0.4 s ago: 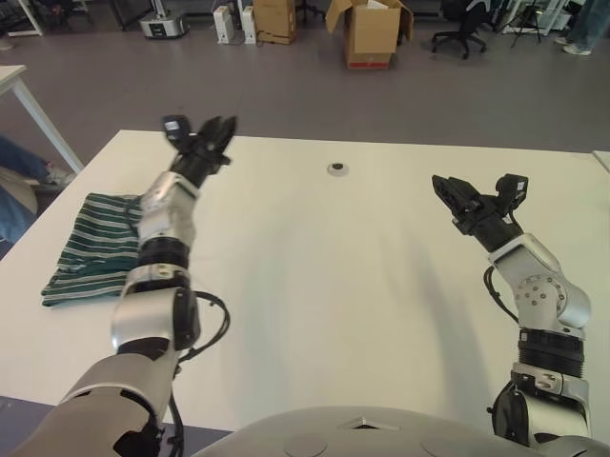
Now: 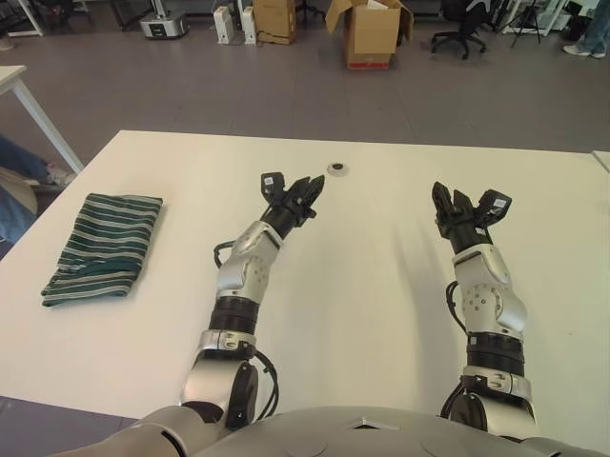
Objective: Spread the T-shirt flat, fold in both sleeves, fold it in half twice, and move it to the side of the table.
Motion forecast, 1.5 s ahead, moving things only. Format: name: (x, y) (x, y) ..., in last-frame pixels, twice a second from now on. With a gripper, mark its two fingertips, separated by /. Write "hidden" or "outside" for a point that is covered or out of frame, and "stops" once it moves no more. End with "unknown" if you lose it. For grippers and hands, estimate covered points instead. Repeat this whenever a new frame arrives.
left gripper: (310, 177)/(324, 176) (272, 171)/(286, 168) (252, 189)/(265, 185) (254, 190)/(267, 186)
right gripper: (437, 183)/(455, 190) (418, 189)/(435, 198) (403, 200)/(421, 206) (396, 202)/(416, 206)

